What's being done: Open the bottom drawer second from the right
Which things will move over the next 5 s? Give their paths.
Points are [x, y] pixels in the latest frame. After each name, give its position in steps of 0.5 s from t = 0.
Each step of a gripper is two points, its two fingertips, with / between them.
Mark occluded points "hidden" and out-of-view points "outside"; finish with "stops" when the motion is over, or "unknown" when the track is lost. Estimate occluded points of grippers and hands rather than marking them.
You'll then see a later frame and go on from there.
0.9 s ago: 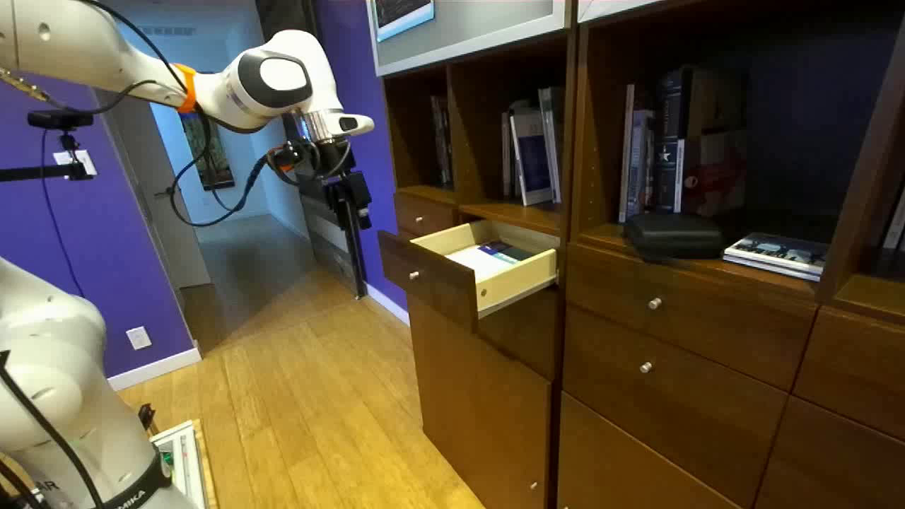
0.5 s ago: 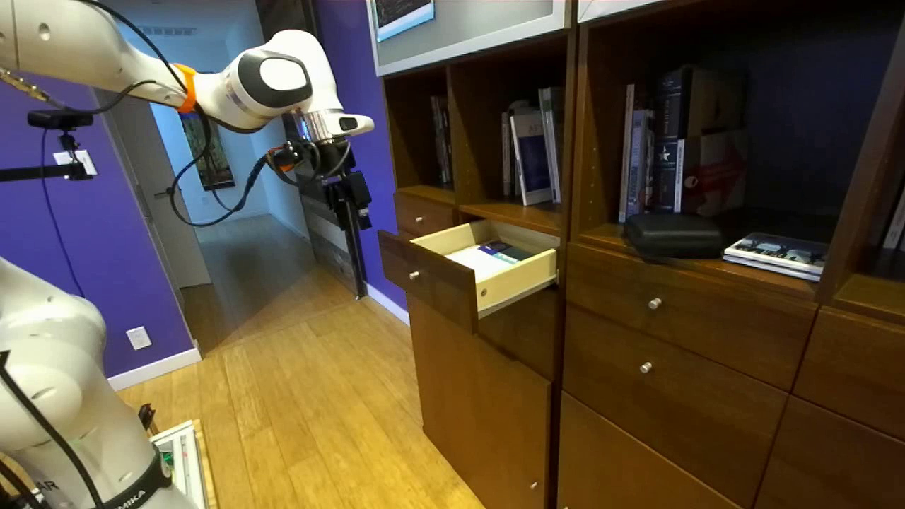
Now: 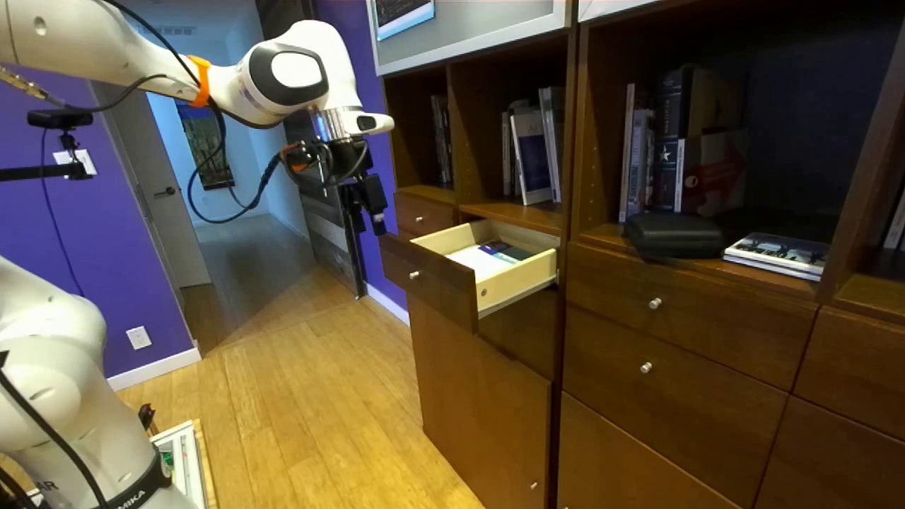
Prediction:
gripper: [382, 234]/[364, 232] [453, 265]/[427, 256] [536, 313]/[499, 300] [559, 338]/[519, 321] [562, 336]/[521, 318] [610, 364]/[561, 340] [643, 378]/[592, 354] [656, 377]/[613, 357] [655, 379]/[638, 371] [649, 378]/[641, 374] [642, 385]/[634, 381]

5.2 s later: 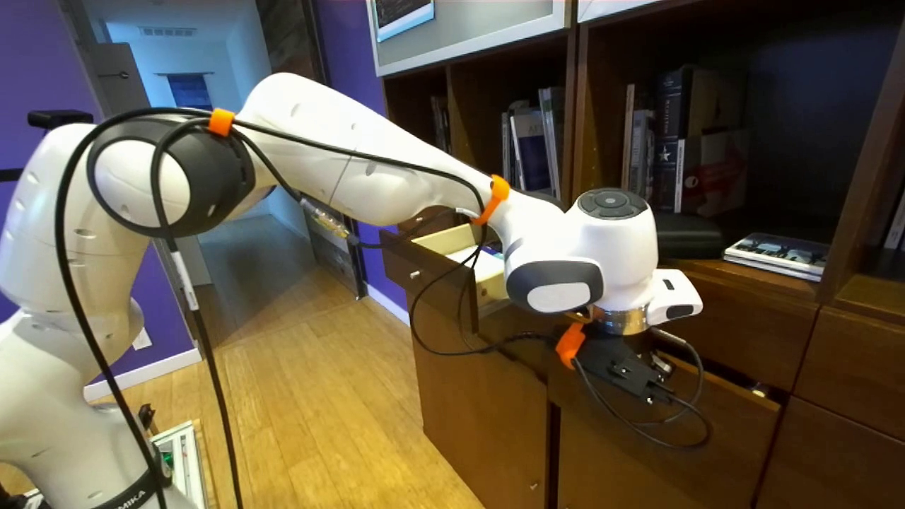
dark wooden drawer with silver knob: [655, 399] [639, 409] [631, 414] [626, 417] [626, 417] [626, 417] [626, 417] [626, 417] [624, 418] [615, 423] [614, 423]
gripper: [634, 391]/[626, 387] [607, 415]/[598, 410] [592, 442]/[577, 432] outside [633, 481]/[564, 432] [608, 365]/[557, 331] [613, 357]/[570, 327] [624, 378]/[577, 350] [627, 400]/[573, 375] [613, 423]/[556, 393] [614, 421]/[558, 391]

